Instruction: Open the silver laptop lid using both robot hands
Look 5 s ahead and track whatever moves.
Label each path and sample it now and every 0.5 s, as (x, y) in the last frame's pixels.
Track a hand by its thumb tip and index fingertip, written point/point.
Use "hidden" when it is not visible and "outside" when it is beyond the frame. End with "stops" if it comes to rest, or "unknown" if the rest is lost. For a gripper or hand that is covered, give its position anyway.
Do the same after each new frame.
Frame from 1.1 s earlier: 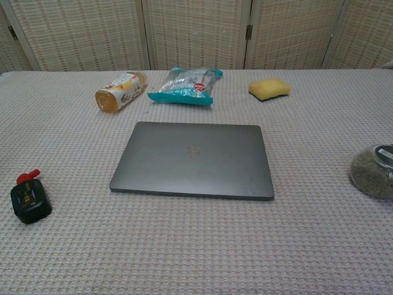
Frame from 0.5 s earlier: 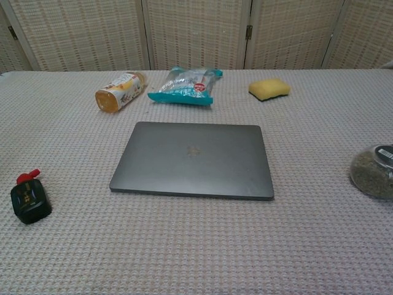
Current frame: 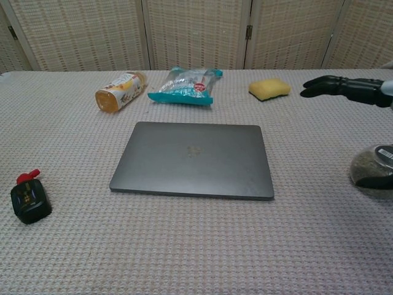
silver laptop: (193, 160) (193, 160) (193, 160) (193, 160) (193, 157) (190, 152) (190, 151) (189, 150) (189, 149) (189, 147) (189, 144)
left robot hand: outside outside outside outside outside outside (34, 199)/(78, 150) (94, 199)/(140, 170) (114, 192)/(150, 168) (120, 187)/(152, 166) (120, 186)/(153, 164)
right robot hand: (357, 183)/(302, 94) (254, 192)/(203, 121) (197, 197)/(153, 139) (187, 198)/(146, 146) (183, 193)/(146, 145) (179, 177)/(144, 141) (175, 163)/(142, 130) (175, 154)/(142, 120) (174, 152)/(141, 119) (175, 153)/(142, 120) (180, 157)/(148, 124)

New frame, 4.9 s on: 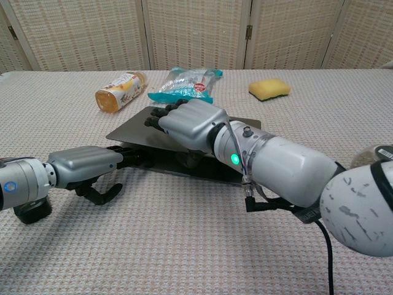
silver laptop: (189, 144) (187, 142) (188, 138) (193, 126) (199, 112) (199, 103) (200, 100) (200, 97) stops
left robot hand: (120, 186)/(153, 164) (120, 186)/(153, 164) (119, 186)/(151, 164) (118, 186)/(151, 165) (120, 186)/(153, 165) (119, 186)/(152, 165) (119, 186)/(153, 165) (119, 186)/(153, 165) (120, 186)/(154, 165) (109, 157)/(144, 132) (20, 104)/(52, 70)
right robot hand: (177, 156)/(146, 124) (190, 159)/(158, 124) (204, 137)/(168, 98) (219, 100)/(186, 58) (233, 75)/(202, 35) (241, 59)/(214, 21) (248, 51)/(224, 14) (257, 44)/(238, 10) (262, 38)/(249, 8) (262, 34)/(261, 0) (342, 44)/(318, 1)

